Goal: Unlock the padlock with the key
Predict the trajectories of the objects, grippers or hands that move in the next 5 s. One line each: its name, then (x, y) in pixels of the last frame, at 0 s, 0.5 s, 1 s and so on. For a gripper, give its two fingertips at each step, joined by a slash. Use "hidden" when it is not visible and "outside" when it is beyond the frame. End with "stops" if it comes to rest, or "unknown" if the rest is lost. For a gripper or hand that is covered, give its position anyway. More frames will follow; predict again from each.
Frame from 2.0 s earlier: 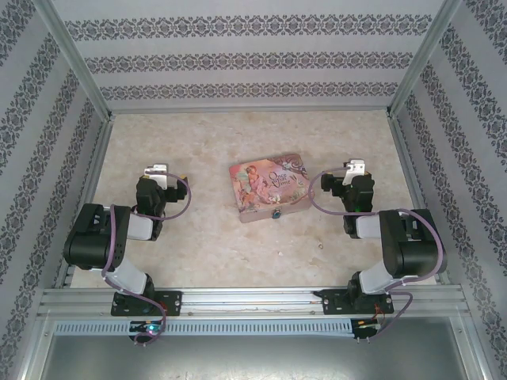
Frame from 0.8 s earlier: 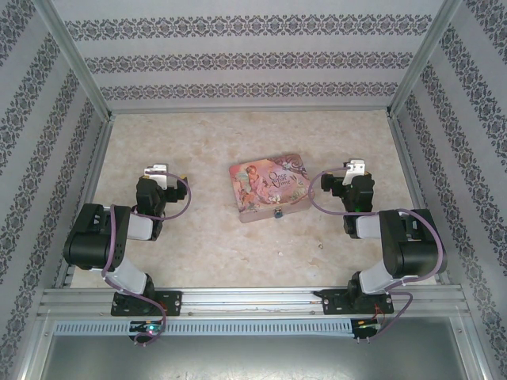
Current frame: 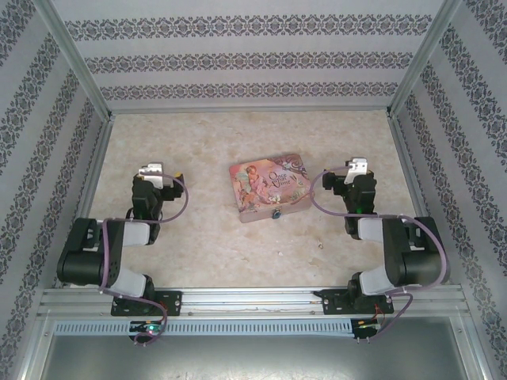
pink storybook box: (271, 188) (271, 188) (271, 188) (271, 188) (271, 188) (270, 188) (264, 190) (258, 191) (253, 192) stops
small blue padlock: (277, 214) (277, 214) (277, 214) (277, 214) (277, 214) (275, 214) (264, 215) (252, 217) (243, 218) stops
robot's left gripper: (148, 174)/(176, 174) (142, 162)/(169, 157) (166, 179)/(187, 169) (205, 197)/(222, 187) (227, 191)/(243, 182) (233, 188)/(248, 179) (232, 182)/(248, 173) (225, 178)/(242, 169) (222, 176)/(239, 167) (217, 174)/(234, 165) (200, 172)/(219, 164)
robot's right gripper: (331, 169)/(358, 170) (334, 162)/(362, 165) (317, 173)/(340, 177) (306, 185)/(326, 192) (298, 184)/(318, 192) (291, 186)/(310, 193) (287, 189)/(305, 196) (273, 203)/(292, 207) (264, 216)/(283, 218) (273, 208)/(293, 210) (303, 217)/(323, 223)

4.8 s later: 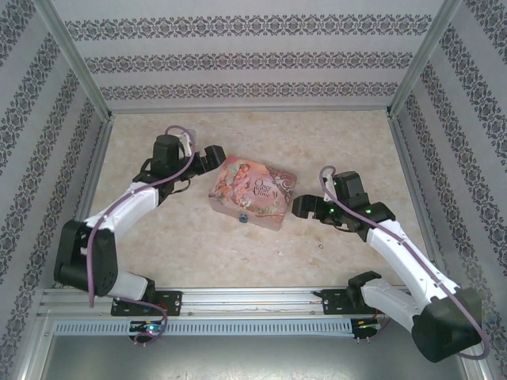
small metal key: (320, 245) (320, 245) (320, 245) (320, 245) (320, 244) (317, 243) (308, 228) hidden hidden hidden hidden
robot's left gripper: (206, 162)/(224, 154) (195, 190)/(213, 180) (191, 194)/(209, 184) (191, 194)/(209, 184) (190, 194)/(209, 183) (189, 191)/(208, 181) (198, 187)/(212, 173) (238, 188)/(243, 168) (264, 183)/(265, 162) (282, 184)/(279, 163) (281, 177)/(277, 162)
robot's right gripper: (294, 207)/(316, 213) (312, 230)/(326, 235) (316, 239)/(326, 242) (317, 241)/(324, 243) (319, 242)/(322, 243) (319, 240)/(319, 240) (309, 225)/(309, 225) (302, 194)/(302, 194) (292, 182)/(292, 182) (279, 177)/(279, 177) (277, 176)/(277, 176)

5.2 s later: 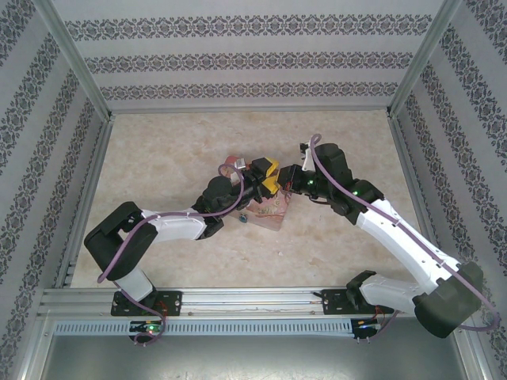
robot's left gripper: (280, 175)/(277, 163) (280, 176)/(277, 163) (279, 174)/(275, 161) (278, 173)/(275, 163) (277, 173)/(275, 166) (276, 173)/(275, 169) (276, 172)/(275, 170) (273, 170)/(273, 170) (259, 154)/(259, 154) (266, 163)/(266, 163) (268, 161)/(268, 161)
robot's right gripper: (277, 176)/(277, 176) (277, 175)/(277, 175) (273, 169)/(273, 169) (273, 171)/(273, 171) (274, 171)/(274, 171) (275, 172)/(275, 172) (275, 173)/(275, 173) (281, 172)/(286, 173) (279, 169)/(286, 172) (267, 172)/(269, 171) (262, 176)/(263, 176)

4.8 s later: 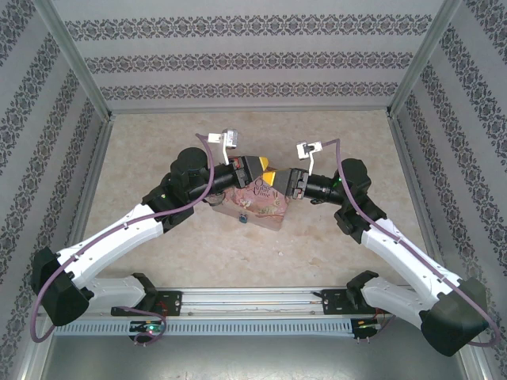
small metal key: (259, 177) (258, 177) (258, 176) (262, 182) (266, 191) (268, 199) (268, 202) (267, 199) (267, 196) (254, 190) (249, 190)
robot's left gripper: (267, 161)/(267, 161) (268, 161)/(269, 161) (268, 160)/(269, 160) (235, 152)/(243, 152) (215, 191)/(226, 190) (216, 210)/(228, 208) (220, 209)/(232, 205) (225, 200)/(236, 195) (226, 195)/(238, 191) (217, 205)/(230, 207) (220, 212)/(233, 217)
robot's right gripper: (263, 176)/(265, 176) (260, 176)/(261, 176) (261, 175)/(261, 175) (267, 178)/(267, 178) (269, 191)/(269, 191) (273, 198)/(273, 198) (272, 202)/(272, 202) (270, 199)/(270, 199) (272, 197)/(272, 197) (257, 189)/(257, 189) (253, 192)/(253, 192)

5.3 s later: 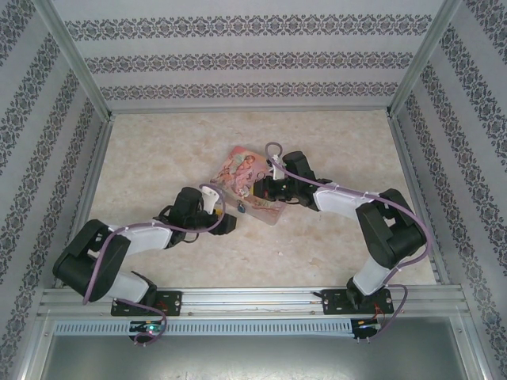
small metal key: (248, 191) (247, 191) (247, 191) (248, 190) (248, 190) (248, 190) (248, 190) (248, 190) (248, 190) (253, 193) (261, 199)
robot's left gripper: (223, 213)/(236, 220) (231, 209)/(243, 215) (234, 206)/(245, 211) (237, 204)/(247, 208) (241, 206)/(249, 209) (245, 208)/(251, 211) (243, 208)/(251, 210) (241, 206)/(249, 208) stops

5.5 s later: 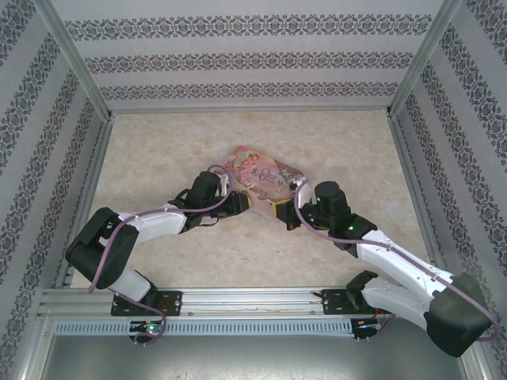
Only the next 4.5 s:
small metal key: (269, 205) (266, 213) (264, 216) (264, 213) (263, 211) (262, 209) stops
robot's right gripper: (273, 207)/(273, 207) (269, 218)/(269, 218) (268, 220)/(268, 220) (266, 218)/(266, 218) (264, 214)/(264, 214) (261, 211)/(261, 211) stops

